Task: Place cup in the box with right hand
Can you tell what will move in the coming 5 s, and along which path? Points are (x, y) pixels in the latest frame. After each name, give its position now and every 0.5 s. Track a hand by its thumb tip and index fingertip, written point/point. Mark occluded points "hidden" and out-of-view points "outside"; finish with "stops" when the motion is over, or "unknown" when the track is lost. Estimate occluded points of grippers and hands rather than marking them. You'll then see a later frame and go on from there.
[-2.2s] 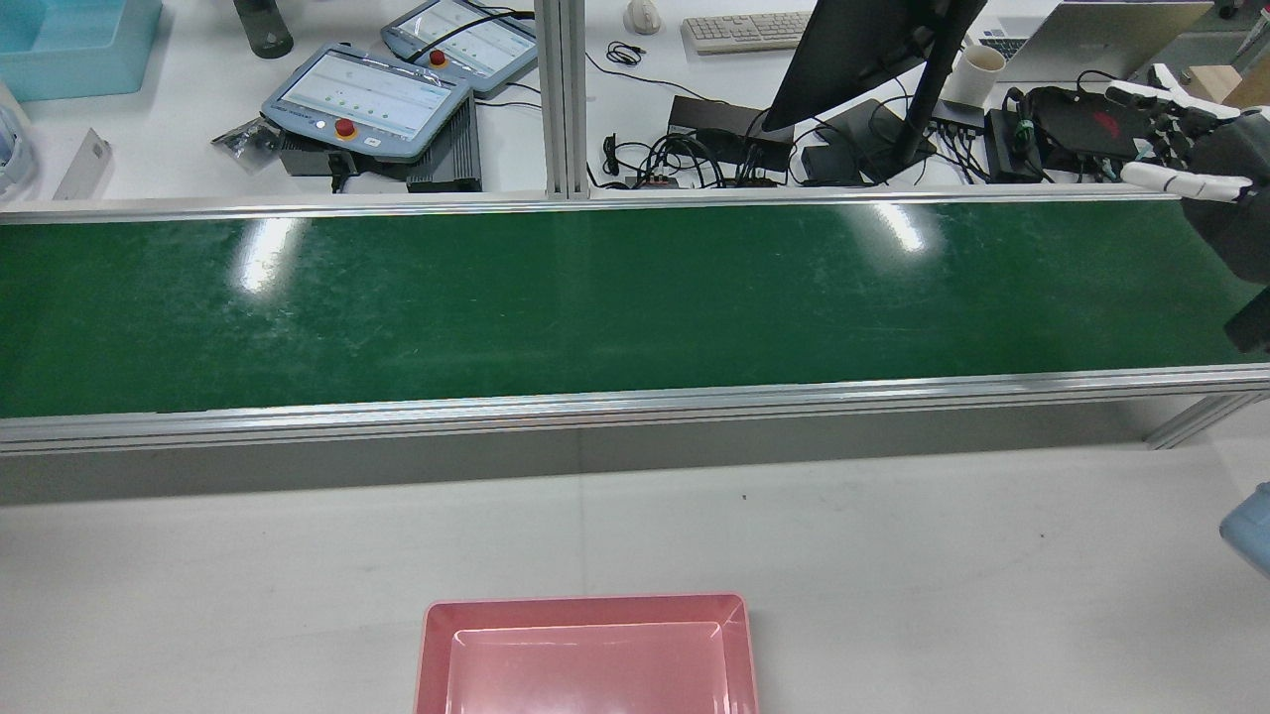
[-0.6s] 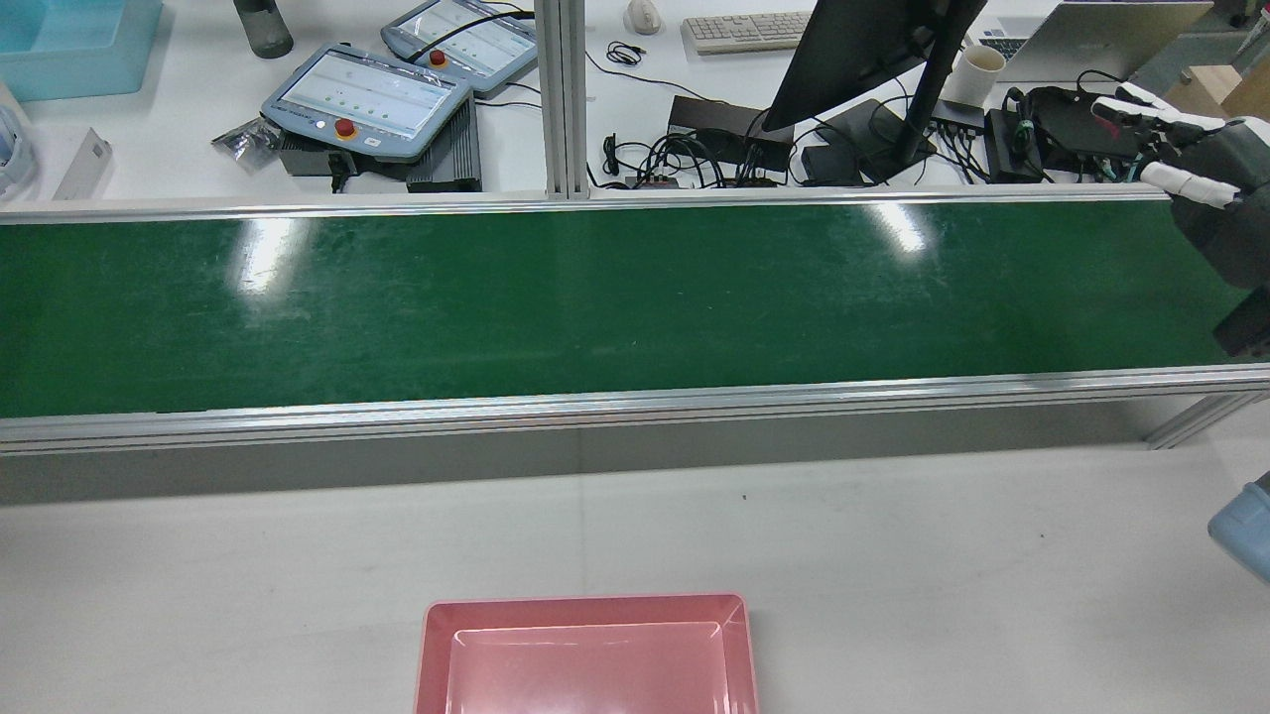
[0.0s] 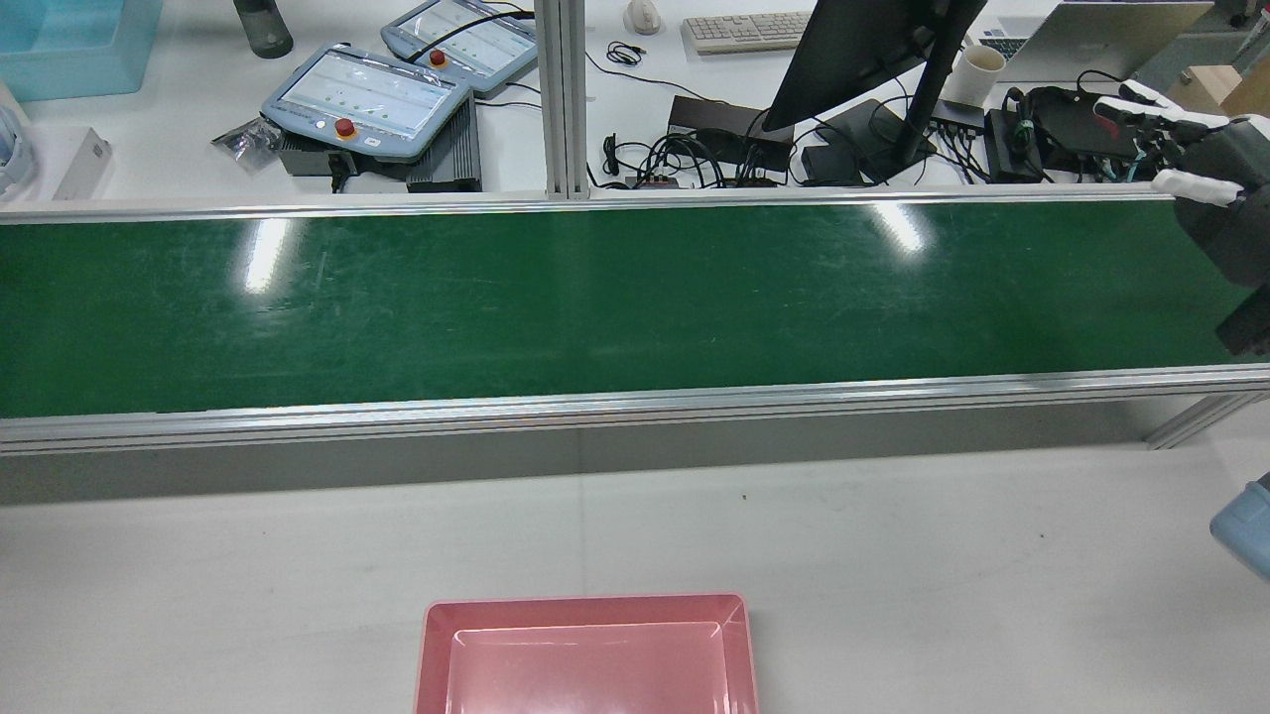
blue plastic cup: hidden hidden (34, 250) (89, 248) (160, 247) (221, 245) (276, 243) (326, 241) (373, 239) (430, 237) (498, 235)
right robot hand: (1155, 180)/(1097, 101) (1159, 181)/(1097, 102) (1164, 182)/(1096, 103) (1163, 188)/(1092, 106) (1146, 196)/(1090, 122) (1142, 218)/(1092, 140) (1148, 227)/(1097, 145) (1148, 220)/(1103, 141) (1147, 206)/(1109, 133) (1158, 201)/(1113, 129) (1169, 198)/(1116, 125)

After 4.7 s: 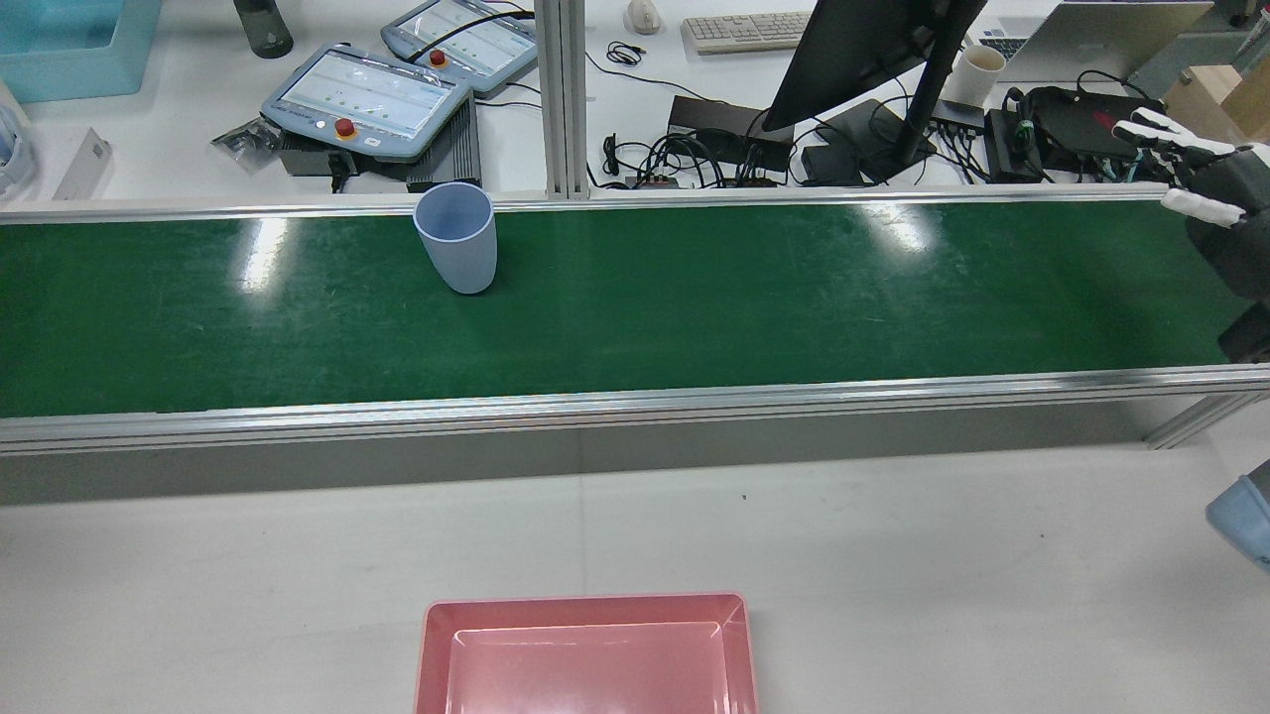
blue plastic cup: (456, 236) (534, 234) (591, 234) (650, 232) (692, 230) (759, 228) (804, 227) (848, 226) (904, 226) (966, 224) (1008, 224)
right robot hand: (1163, 198)/(1115, 127) (1175, 198)/(1117, 123) (1168, 207)/(1112, 128) (1167, 217)/(1107, 135) (1167, 217)/(1105, 136) (1163, 200)/(1118, 122) (1153, 207)/(1107, 129) (1143, 215)/(1097, 136) (1121, 217)/(1079, 135) (1086, 205)/(1062, 128) (1071, 223)/(1046, 143)

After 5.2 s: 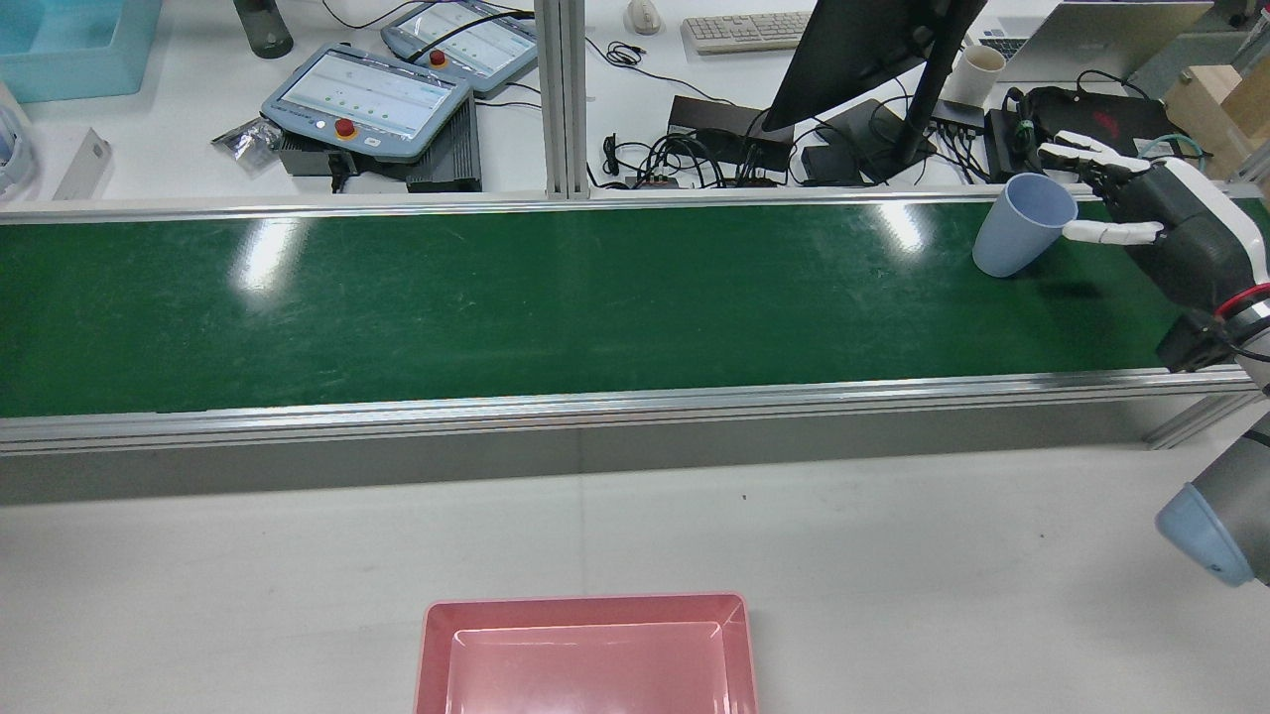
blue plastic cup: (1024, 224) (1075, 222) (1096, 224) (1101, 166) (1105, 103) (913, 270) (685, 478) (633, 624) (618, 657) (614, 663) (603, 643)
right robot hand: (1066, 230)/(1040, 149) (1057, 223)/(1035, 166) (1070, 222)/(1041, 181) (1082, 161)/(1043, 123) (1094, 95)/(1044, 58) (902, 270)/(842, 236) (673, 488)/(603, 458) (619, 629)/(546, 608) (611, 697)/(516, 597) (652, 712)/(517, 601) (671, 642)/(555, 551)

